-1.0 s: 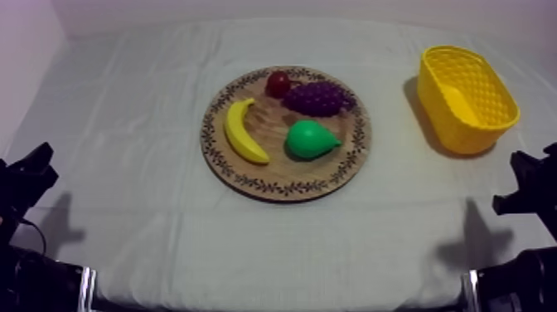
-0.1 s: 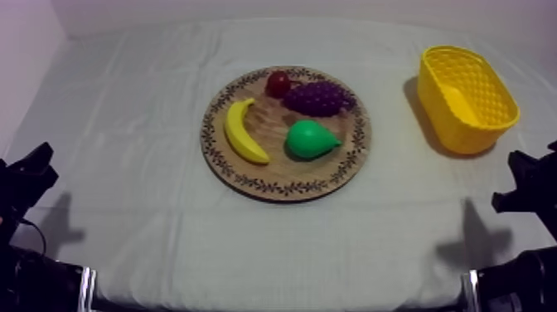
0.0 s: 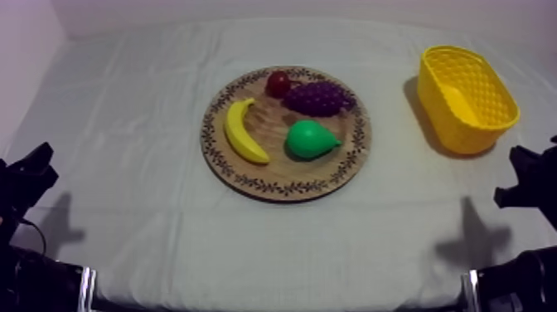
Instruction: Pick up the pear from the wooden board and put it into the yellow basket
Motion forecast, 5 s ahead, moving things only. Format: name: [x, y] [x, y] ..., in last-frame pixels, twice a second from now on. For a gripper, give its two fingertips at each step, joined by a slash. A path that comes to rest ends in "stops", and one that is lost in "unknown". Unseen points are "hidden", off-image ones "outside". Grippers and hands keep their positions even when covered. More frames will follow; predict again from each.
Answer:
green toy pear: [310, 140] [310, 140] [310, 140] [310, 140] [310, 140] [310, 140] [310, 140] [310, 140] [310, 140] [322, 119] [370, 64]
robot's right gripper: [507, 149]/[508, 149] [512, 83]/[513, 83] [497, 5]/[501, 4] outside [368, 28]/[377, 14] [342, 73]/[361, 33] [310, 121]/[326, 85] [293, 148]/[308, 115] [295, 161]/[309, 131] [307, 154]/[315, 133] [352, 77]/[365, 55]

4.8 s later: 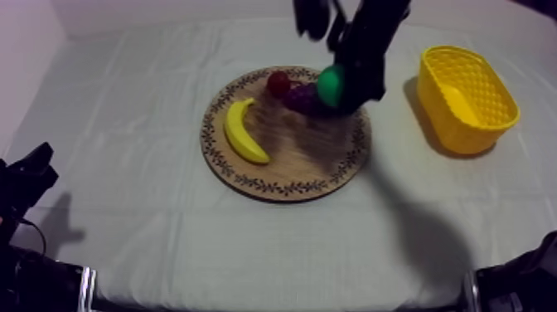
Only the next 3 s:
green toy pear: [339, 87] [416, 31] [473, 53] [464, 85] [458, 92] stops
robot's right gripper: [329, 113]/[339, 92] [395, 50]/[412, 31] [451, 64]/[473, 58] [455, 78]/[488, 75] [491, 48]/[521, 50] [541, 40]/[553, 43] [539, 100]/[540, 100]

